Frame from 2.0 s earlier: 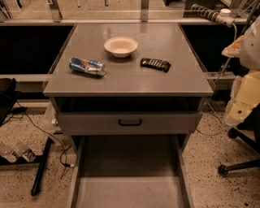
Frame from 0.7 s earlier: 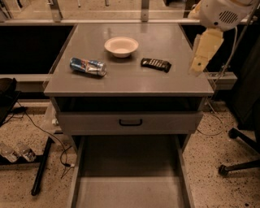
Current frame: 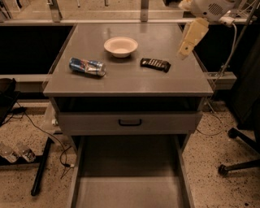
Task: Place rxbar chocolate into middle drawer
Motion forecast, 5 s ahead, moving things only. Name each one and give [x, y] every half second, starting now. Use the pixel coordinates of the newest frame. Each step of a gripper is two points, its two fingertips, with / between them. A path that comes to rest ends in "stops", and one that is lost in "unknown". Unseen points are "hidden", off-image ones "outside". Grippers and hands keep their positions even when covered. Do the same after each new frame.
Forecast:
robot gripper with yellow fingers: [180, 58]/[179, 6] [178, 60]/[178, 9] [173, 67]/[175, 21] [171, 74]/[178, 32] [169, 78]/[180, 39] [165, 78]/[175, 42] [163, 77]/[173, 44] [160, 76]/[171, 46] [157, 75]/[169, 49] [155, 77]/[166, 51] [153, 76]/[163, 54]

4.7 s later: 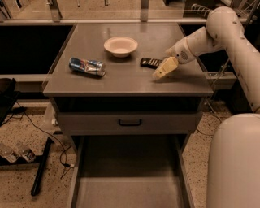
black rxbar chocolate bar: [156, 65] [156, 65] [155, 65] [154, 65] [153, 65] [153, 64] [154, 62] [164, 65] [177, 80] [181, 100] [186, 120]
robot gripper with yellow fingers: [154, 78]/[165, 52] [153, 75]/[162, 55] [153, 73]/[160, 57] [153, 71]/[159, 58] [154, 69]/[158, 60] [154, 67]/[158, 57] [155, 65]/[158, 55] [166, 69]/[169, 57] [178, 85]/[182, 71] [183, 105]/[185, 91] [187, 125]/[189, 111]

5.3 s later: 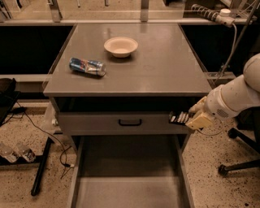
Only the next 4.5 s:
black rxbar chocolate bar: [186, 120] [173, 134] [156, 152] [150, 161] [149, 162] [147, 162] [144, 169] [141, 175] [137, 177] [138, 176]
robot gripper with yellow fingers: [187, 125]/[189, 111] [174, 139]/[177, 125] [158, 158]/[161, 145] [152, 168]/[156, 155] [150, 168]/[154, 155] [148, 169]/[152, 156] [145, 175]/[149, 162] [141, 181]/[145, 169] [137, 183]/[142, 171] [137, 182]/[142, 170]

